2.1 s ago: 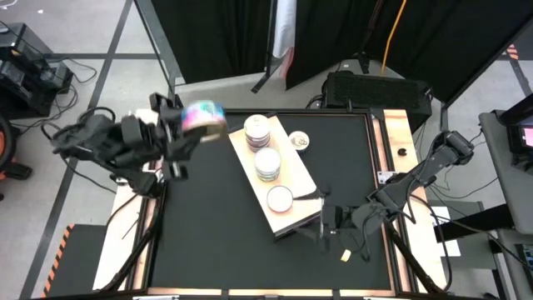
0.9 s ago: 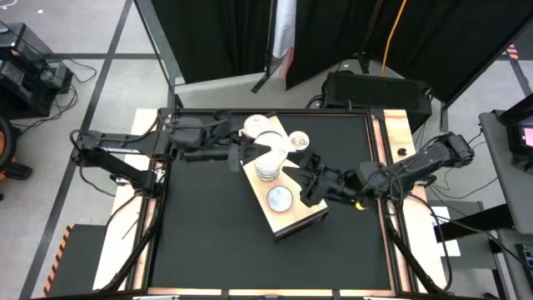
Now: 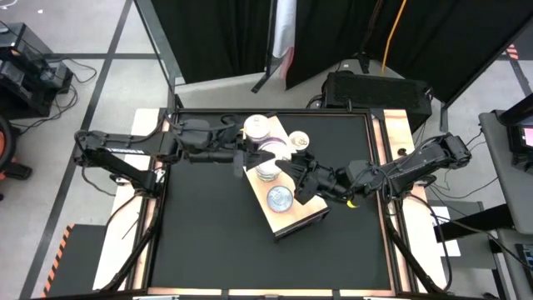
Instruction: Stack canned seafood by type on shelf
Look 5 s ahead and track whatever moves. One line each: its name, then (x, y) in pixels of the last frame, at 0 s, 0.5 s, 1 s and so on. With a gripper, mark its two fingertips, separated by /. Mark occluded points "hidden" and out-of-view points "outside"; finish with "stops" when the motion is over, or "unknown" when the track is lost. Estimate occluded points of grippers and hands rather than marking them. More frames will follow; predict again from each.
seafood can with colorful label: (273, 152) (276, 154) (281, 127) (268, 124) (255, 120) stops
left gripper: (276, 155)/(264, 142) (270, 145)/(266, 132) (223, 133)/(213, 113) (225, 146)/(212, 127) (227, 159)/(212, 141) stops
right gripper: (275, 163)/(283, 153) (275, 161)/(284, 154) (281, 133)/(290, 142) (269, 127)/(278, 136) (257, 121)/(266, 130) (257, 121)/(266, 130) (257, 117)/(267, 129) (258, 116)/(269, 131) (260, 115)/(270, 132) (261, 113)/(271, 131) (262, 110)/(271, 130)

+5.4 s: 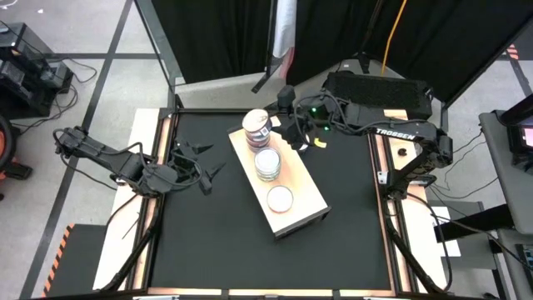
left gripper: (226, 163)/(214, 144) (226, 163)/(215, 146) (227, 164)/(215, 146) (228, 164)/(216, 146) (234, 161)/(220, 145) (240, 159)/(223, 145) (245, 157)/(227, 145) stops
right gripper: (263, 108)/(272, 128) (263, 105)/(271, 126) (280, 100)/(288, 120) (298, 98)/(305, 117) (303, 108)/(308, 125) (308, 118)/(311, 134) (311, 127)/(312, 142) (307, 131)/(308, 145) stops

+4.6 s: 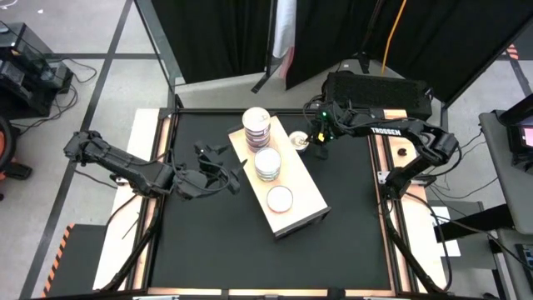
seafood can with pull tab: (298, 142) (297, 141) (307, 144) stops
left gripper: (247, 158)/(229, 146) (247, 159)/(230, 146) (247, 159)/(230, 146) (248, 165)/(231, 150) (249, 168)/(232, 152) stops
right gripper: (303, 132)/(305, 142) (304, 132)/(305, 142) (311, 135)/(312, 149) (316, 138)/(316, 151) (315, 136)/(320, 150) (311, 133)/(323, 148) (305, 139)/(319, 152) (303, 144)/(317, 153) stops

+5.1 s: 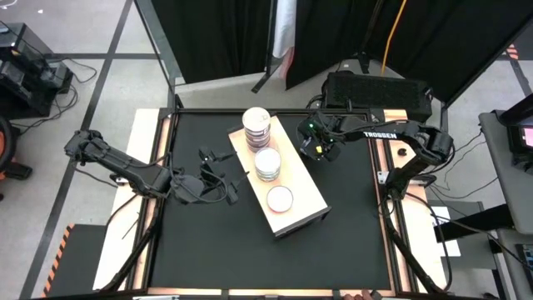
seafood can with pull tab: (309, 147) (310, 150) (311, 153) (311, 157) (314, 156) (316, 154) (319, 153) (313, 133) (307, 112) (301, 92) (272, 111)
left gripper: (249, 171)/(236, 152) (249, 171)/(236, 152) (249, 171)/(236, 152) (249, 171)/(236, 152) (249, 171)/(236, 152) (249, 171)/(236, 152) (249, 171)/(236, 152) (249, 162)/(236, 149) (248, 154)/(236, 145) (248, 145)/(236, 142) (253, 136)/(252, 127)
right gripper: (302, 148)/(316, 152) (304, 149)/(317, 154) (305, 151)/(318, 156) (306, 153)/(319, 158) (309, 152)/(321, 157) (311, 151)/(324, 156) (314, 149)/(326, 155) (311, 131)/(322, 129) (309, 112)/(318, 104) (306, 93)/(314, 78) (277, 112)/(284, 100)

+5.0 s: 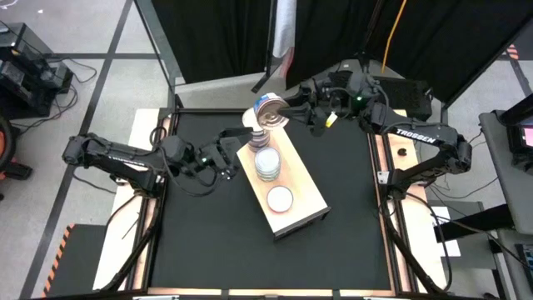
seafood can with pull tab: (272, 111) (264, 115) (262, 117) (260, 118) (257, 121) (256, 122) (256, 121) stops
left gripper: (253, 136)/(252, 127) (255, 134)/(252, 126) (256, 127)/(248, 120) (256, 126)/(248, 121) (256, 124)/(247, 120) (256, 125)/(247, 121) (255, 127)/(247, 123) (255, 132)/(247, 127) (254, 126)/(246, 123) (254, 125)/(246, 122) (251, 122)/(244, 120)
right gripper: (277, 112)/(284, 100) (268, 115)/(276, 104) (267, 116)/(275, 107) (264, 117)/(272, 108) (260, 119)/(268, 110) (259, 120)/(267, 110) (260, 119)/(267, 109) (261, 114)/(270, 106) (261, 116)/(270, 107) (262, 117)/(269, 107) (284, 115)/(284, 99)

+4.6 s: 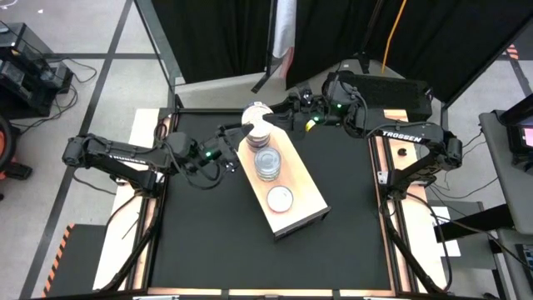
seafood can with pull tab: (257, 119) (255, 117) (249, 107) (238, 80) (241, 80) (253, 103) (254, 112) stops
left gripper: (254, 125)/(246, 122) (251, 122)/(243, 119) (245, 113)/(238, 113) (230, 88)/(229, 93) (235, 83)/(233, 96) (249, 101)/(245, 114) (252, 109)/(247, 122) (254, 111)/(247, 125) (255, 112)/(248, 126) (257, 113)/(249, 128) (257, 113)/(252, 130)
right gripper: (262, 117)/(269, 107) (289, 114)/(287, 97) (301, 163)/(301, 141) (294, 177)/(295, 157) (297, 186)/(296, 165) (305, 192)/(302, 171) stops

